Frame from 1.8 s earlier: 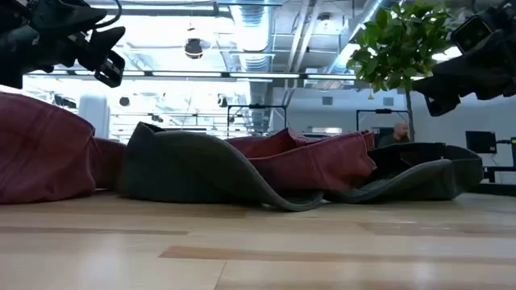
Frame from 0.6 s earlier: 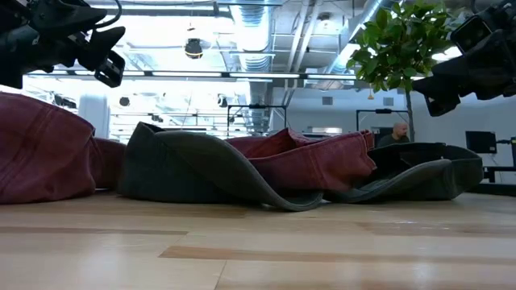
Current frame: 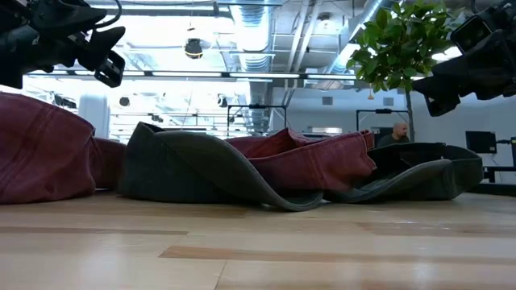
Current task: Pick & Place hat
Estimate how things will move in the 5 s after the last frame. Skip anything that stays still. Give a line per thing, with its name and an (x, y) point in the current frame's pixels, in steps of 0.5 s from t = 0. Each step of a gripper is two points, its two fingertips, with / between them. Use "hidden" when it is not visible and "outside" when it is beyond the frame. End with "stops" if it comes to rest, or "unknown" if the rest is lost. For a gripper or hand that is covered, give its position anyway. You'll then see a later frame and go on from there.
dark gray baseball cap: (410, 172) (410, 172) (410, 172) (410, 172) (410, 172) (410, 172) (410, 172) (410, 172) (410, 172) (411, 174) (418, 156)
maroon baseball cap: (305, 160) (305, 160) (305, 160) (305, 160) (305, 160) (305, 160) (305, 160) (305, 160) (305, 160) (305, 159) (298, 140)
robot's left gripper: (123, 32)/(107, 17) (123, 32)/(107, 17) (123, 32)/(107, 17) (123, 27)/(107, 13) outside outside (171, 9)/outside (168, 5)/outside stops
robot's right gripper: (431, 76)/(413, 89) (426, 75)/(409, 88) (425, 15)/(406, 32) (436, 9)/(413, 32) (456, 88)/(428, 100) (446, 132)/(428, 132) (390, 103)/(387, 103) (433, 139)/(419, 136) (438, 165)/(422, 159) (436, 184)/(421, 176) (434, 175)/(433, 174)

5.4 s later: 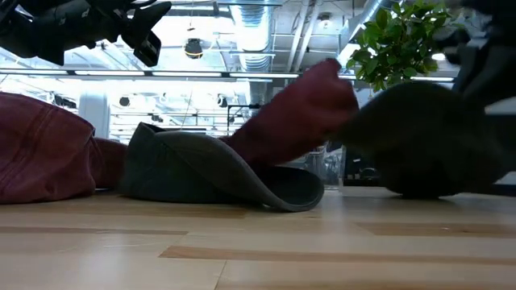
dark gray baseball cap: (426, 138) (427, 90) (381, 68) (339, 82) (317, 92) (305, 92) (293, 93) (295, 99) (296, 97) (290, 85) (273, 76)
maroon baseball cap: (291, 122) (302, 141) (316, 168) stops
robot's left gripper: (168, 5)/outside outside (174, 14)/outside (189, 32)/(180, 16) (196, 20)/(190, 4) (207, 58)/(206, 42) (232, 70)/(232, 53) (234, 75)/(234, 58) (233, 83)/(233, 82) (233, 78)/(233, 77) (218, 56)/(218, 56)
robot's right gripper: (445, 112)/(445, 112) (431, 63)/(431, 63) (388, 37)/(388, 36) (337, 82)/(337, 82) (308, 86)/(308, 85) (301, 81)/(301, 81) (294, 88)/(294, 88) (294, 92)/(294, 91) (296, 90)/(295, 86) (300, 96)/(296, 80) (308, 85)/(307, 52)

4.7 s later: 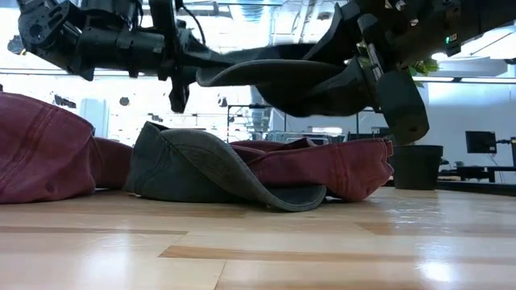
dark gray baseball cap: (287, 79) (264, 74) (237, 79) (219, 72) (213, 61) (216, 53) (218, 47) (214, 48) (210, 49) (206, 54) (201, 59)
robot's left gripper: (231, 61)/(231, 60) (210, 60)/(211, 60) (185, 62)/(186, 62) (167, 46)/(167, 46) (174, 20)/(174, 20) (184, 22)/(185, 22) (183, 27)/(183, 26) (178, 18)/(178, 18) (175, 28)/(175, 27) (171, 33)/(172, 32) (171, 37)/(172, 37)
robot's right gripper: (302, 99)/(297, 73) (309, 67)/(311, 36) (315, 48)/(323, 34) (316, 40)/(316, 40) (338, 45)/(338, 45) (271, 37)/(271, 37) (250, 46)/(250, 46) (261, 48)/(261, 48) (259, 49)/(259, 49) (273, 35)/(273, 35) outside

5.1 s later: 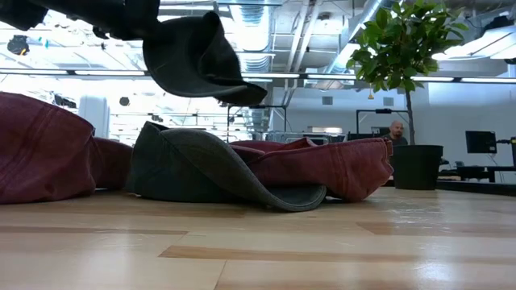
dark gray baseball cap: (200, 60) (218, 43) (219, 35) (227, 24) (226, 26) (226, 29) (225, 28) (227, 25) (229, 22) (229, 23) (226, 30)
robot's left gripper: (174, 34)/(174, 34) (183, 16)/(183, 16) (180, 5)/(180, 4) outside outside outside outside outside outside outside outside
robot's right gripper: outside (271, 10)/(272, 13) (280, 21)/(282, 27) (271, 26)/(271, 33) (276, 37)/(279, 38) (290, 21)/(290, 21) (283, 8)/(288, 12) (267, 29)/(272, 31) (265, 36)/(268, 38) (265, 36)/(265, 37) (263, 33)/(263, 33)

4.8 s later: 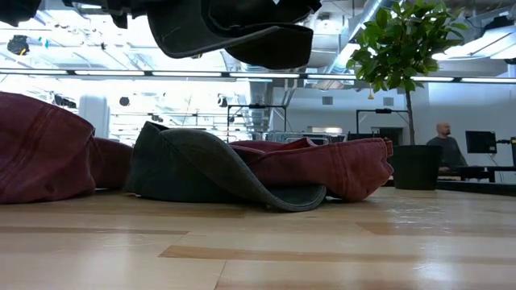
dark gray baseball cap: (229, 25) (222, 38) (240, 56) (281, 73) (304, 86) (310, 102) (309, 119) (310, 122) (307, 115) (308, 114) (311, 118)
robot's left gripper: outside (186, 7)/outside (187, 13)/(192, 4) (189, 17)/(194, 9) (188, 18)/(193, 9) (189, 17)/(193, 8) (190, 13)/(195, 3) (190, 13)/(195, 3) (190, 14)/(195, 4) (190, 13)/(195, 4) (192, 22)/(197, 13)
robot's right gripper: (263, 33)/(263, 33) (263, 34)/(263, 34) (276, 28)/(276, 28) (299, 33)/(299, 33) (309, 52)/(309, 52) (309, 65)/(309, 65) (302, 94)/(302, 94) (307, 94)/(307, 94) (305, 90)/(305, 90) (304, 87)/(304, 87) (303, 96)/(303, 96)

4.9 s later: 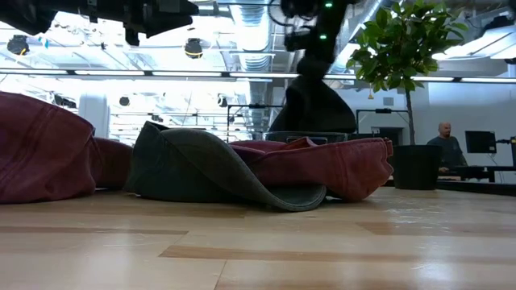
dark gray baseball cap: (311, 118) (310, 121) (308, 125) (309, 128) (314, 124) (317, 123) (317, 125) (315, 130) (310, 137) stops
robot's left gripper: (192, 19)/(197, 11) (158, 21)/(167, 18) (147, 17)/(156, 14) (151, 20)/(160, 18) (151, 20)/(160, 18) (151, 20)/(160, 18) (151, 20)/(160, 18) (151, 21)/(160, 18) (153, 24)/(163, 22) stops
robot's right gripper: (308, 91)/(308, 91) (286, 105)/(286, 105) (302, 109)/(302, 109) (294, 107)/(294, 107) (304, 104)/(304, 104) (310, 103)/(310, 103) (305, 96)/(305, 96) (316, 113)/(316, 113) (307, 128)/(307, 128) (305, 121)/(305, 121) (302, 119)/(303, 118)

